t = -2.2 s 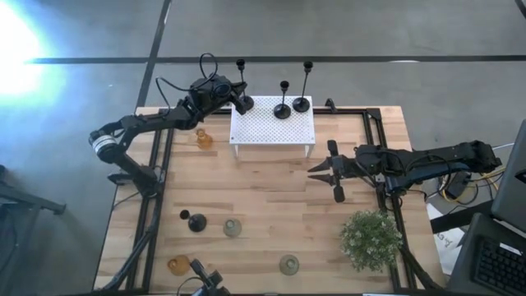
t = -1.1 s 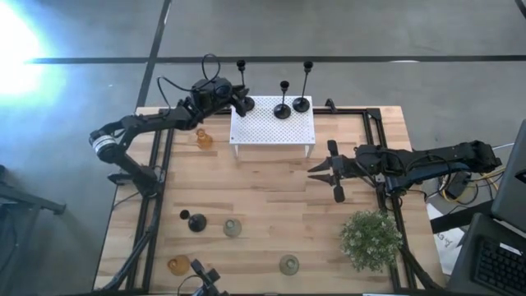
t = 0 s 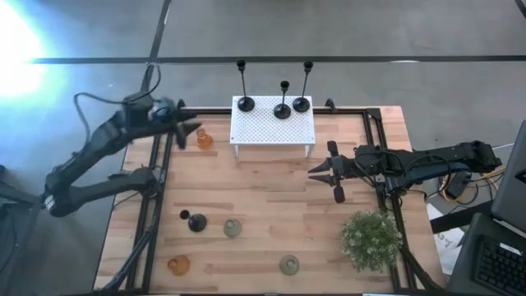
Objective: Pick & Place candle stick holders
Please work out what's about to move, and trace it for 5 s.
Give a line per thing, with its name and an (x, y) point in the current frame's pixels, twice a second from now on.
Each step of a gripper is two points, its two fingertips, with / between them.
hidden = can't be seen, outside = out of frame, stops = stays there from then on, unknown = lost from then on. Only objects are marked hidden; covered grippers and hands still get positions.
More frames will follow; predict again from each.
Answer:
robot's left gripper: (194, 117)/(198, 124) (172, 158)/(174, 163) (182, 170)/(181, 175) (184, 170)/(184, 177) (185, 141)/(185, 148) (211, 150)/(209, 160) (183, 156)/(182, 165) (205, 167)/(203, 176) (191, 172)/(192, 183) (172, 197)/(168, 208) (172, 216)/(169, 226)
robot's right gripper: (308, 176)/(308, 173) (308, 175)/(307, 171) (308, 172)/(308, 169) (318, 168)/(318, 165) (323, 153)/(324, 150) (321, 155)/(322, 152) (318, 157)/(319, 154) (315, 160)/(316, 157) (315, 164)/(316, 161) (315, 164)/(315, 161) (314, 169)/(315, 166)

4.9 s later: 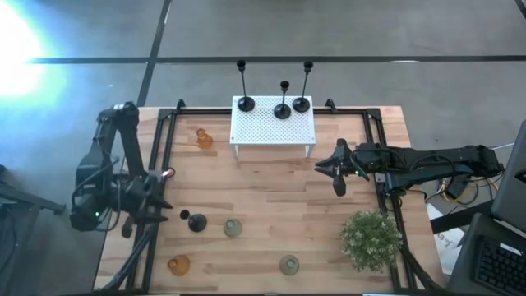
short black candlestick holder: (193, 220) (193, 220) (193, 220) (193, 220) (193, 220) (197, 211) (213, 188) (238, 152) (258, 122) (263, 110) (264, 106)
robot's left gripper: (172, 214)/(169, 224) (171, 222)/(169, 231) (173, 219)/(174, 228) (183, 216)/(184, 224) (194, 212)/(195, 221) (199, 210)/(199, 210) (210, 186)/(210, 186) (238, 144)/(238, 144) (260, 118)/(260, 118) (264, 106)/(264, 106) (264, 101)/(264, 101)

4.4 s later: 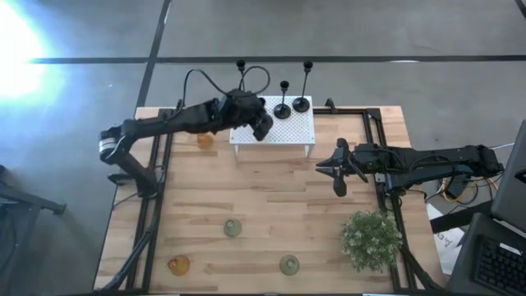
robot's left gripper: (264, 108)/(264, 108) (263, 101)/(263, 101) (264, 98)/(264, 98) (261, 97)/(261, 97) (263, 98)/(263, 98) (265, 98)/(265, 98) (263, 98)/(265, 100) (260, 97)/(265, 102) (253, 101)/(258, 107) (239, 116)/(243, 123) (213, 131)/(218, 139)

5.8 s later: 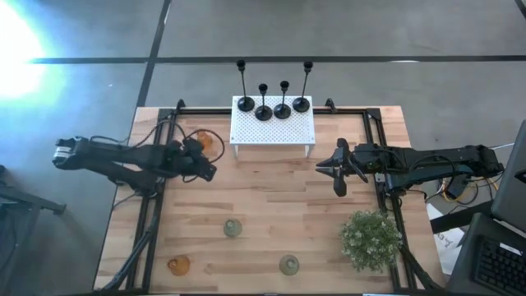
amber glass candle holder: (204, 139) (204, 139) (204, 139) (204, 139) (205, 138) (206, 137) (206, 136) (206, 136) (207, 133) (206, 125) (230, 124)
robot's left gripper: (203, 153)/(209, 157) (199, 152)/(206, 154) (201, 155)/(208, 157) (201, 147)/(211, 149) (198, 139)/(209, 141) (201, 137)/(212, 138) (204, 131)/(214, 133) (206, 129)/(211, 130) (207, 125)/(212, 126) (203, 116)/(207, 118) (229, 114)/(232, 118)

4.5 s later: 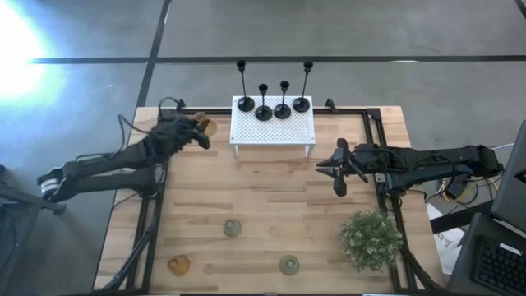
amber glass candle holder: (206, 125) (230, 124) (242, 122) stops
robot's left gripper: (203, 116)/(207, 118) (229, 114)/(232, 118) (242, 112)/(245, 116) (244, 108)/(247, 112) (244, 108)/(247, 111) (243, 108)/(248, 113) (240, 106)/(247, 114) (223, 109)/(230, 119) (219, 162)/(213, 174) (218, 202)/(213, 215) (220, 211)/(218, 223)

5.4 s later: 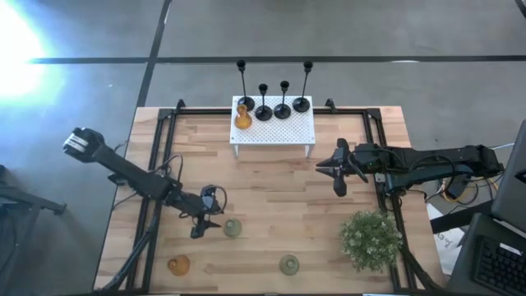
green glass candle holder: (233, 228) (233, 228) (233, 228) (232, 228) (233, 225) (246, 207) (259, 189) (264, 162) (263, 139) (261, 130) (261, 128)
robot's left gripper: (225, 215)/(223, 227) (234, 220)/(230, 233) (239, 224)/(235, 236) (240, 227)/(237, 235) (241, 226)/(239, 232) (251, 216)/(251, 223) (267, 184)/(268, 190) (270, 150)/(272, 156) (266, 126)/(269, 131) (265, 118)/(268, 123) (264, 113)/(268, 117)

